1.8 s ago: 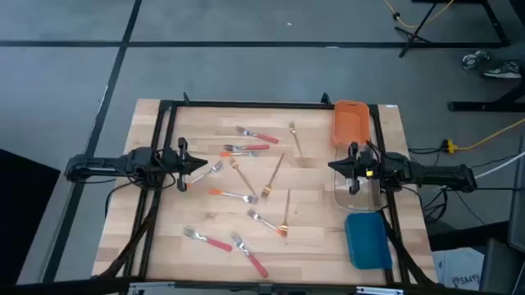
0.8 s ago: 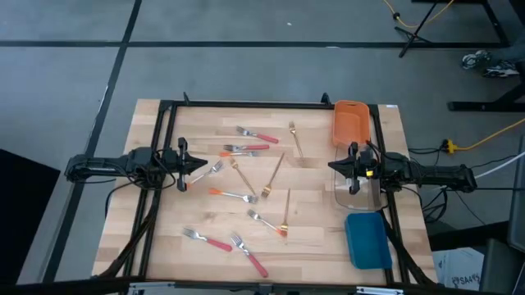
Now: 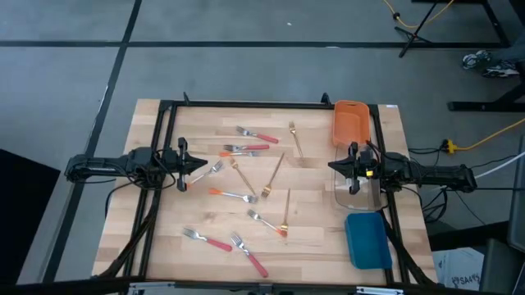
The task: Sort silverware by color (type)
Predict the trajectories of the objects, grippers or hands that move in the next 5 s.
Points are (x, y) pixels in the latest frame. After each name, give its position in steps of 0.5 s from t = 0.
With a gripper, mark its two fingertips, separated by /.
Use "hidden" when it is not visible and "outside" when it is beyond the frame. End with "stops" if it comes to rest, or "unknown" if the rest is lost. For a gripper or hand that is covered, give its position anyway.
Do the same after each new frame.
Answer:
robot's right gripper: (328, 165)/(328, 165) (328, 164)/(328, 161) (328, 164)/(329, 155) (340, 148)/(341, 138) (333, 129)/(339, 122) (313, 120)/(321, 114) (299, 131)/(307, 126) (293, 140)/(300, 135) (293, 143)/(300, 138) (295, 142)/(298, 140) (296, 141)/(296, 141)

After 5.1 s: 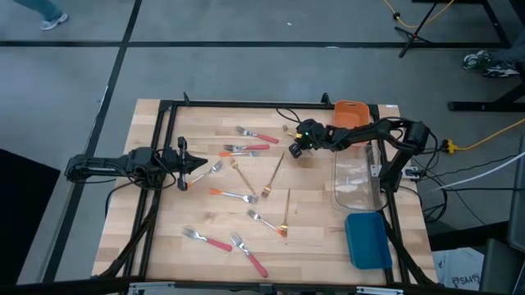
gold fork: (297, 140) (295, 137) (297, 138) (312, 157) (323, 178) (332, 187) (339, 185) (348, 179) stops
robot's right gripper: (296, 141)/(296, 141) (292, 136)/(292, 136) (295, 136)/(295, 136) (309, 156)/(309, 156) (322, 180)/(322, 180) (333, 187)/(333, 187) (341, 186)/(341, 186) (354, 174)/(354, 174) stops

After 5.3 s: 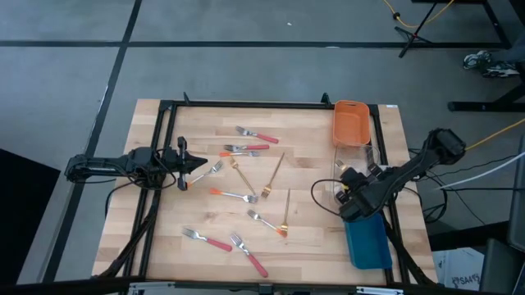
robot's left gripper: (208, 161)/(208, 161) (208, 161)/(208, 161) (208, 161)/(208, 161) (208, 161)/(208, 161) (208, 161)/(208, 161) (199, 152)/(199, 152) (194, 142)/(194, 142) (220, 142)/(220, 142) (213, 161)/(213, 161) (205, 166)/(206, 169) (204, 173)/(206, 176)
robot's right gripper: (352, 177)/(352, 177) (352, 177)/(352, 177) (352, 177)/(352, 177) (350, 179)/(355, 175) (352, 179)/(357, 175) (355, 177)/(359, 173) (344, 172)/(348, 167) (334, 168)/(338, 162) (327, 183)/(330, 177) stops

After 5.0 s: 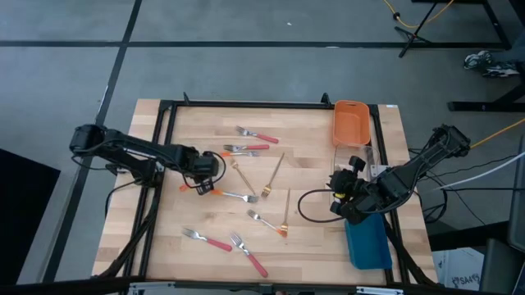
orange-handled fork: (202, 175) (202, 175) (203, 175) (203, 175) (203, 175) (214, 174) (239, 158) (253, 134) stops
robot's left gripper: (204, 173)/(206, 176) (203, 174)/(205, 177) (206, 174)/(207, 177) (206, 171)/(208, 174) (204, 175)/(205, 178) (214, 176)/(214, 177) (248, 154)/(248, 154) (253, 133)/(253, 133) stops
robot's right gripper: (327, 183)/(330, 177) (327, 183)/(330, 177) (327, 183)/(330, 177) (327, 183)/(330, 177) (327, 183)/(330, 177) (331, 174)/(334, 167) (341, 135)/(346, 130) (305, 134)/(309, 130) (267, 143)/(269, 138) (256, 145)/(258, 140) (252, 145)/(254, 140)

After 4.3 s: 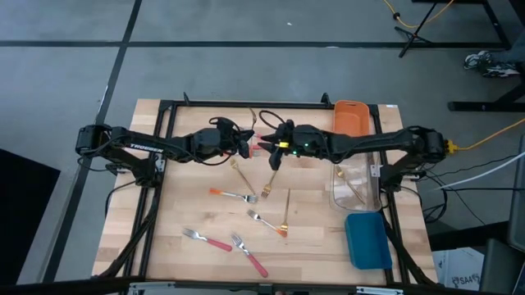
orange-handled fork: (253, 132) (253, 133) (253, 134) (254, 135) (255, 136) (255, 136) (256, 138) (289, 130) (321, 122) (342, 115) (352, 120)
robot's right gripper: (258, 143)/(260, 139) (253, 146)/(255, 141) (252, 141)/(255, 137) (251, 141)/(254, 137) (253, 139)/(253, 138) (253, 139)/(253, 139) (254, 138)/(254, 138) (273, 129)/(273, 129) (316, 114)/(316, 114) (340, 110)/(340, 110) (352, 115)/(352, 115)

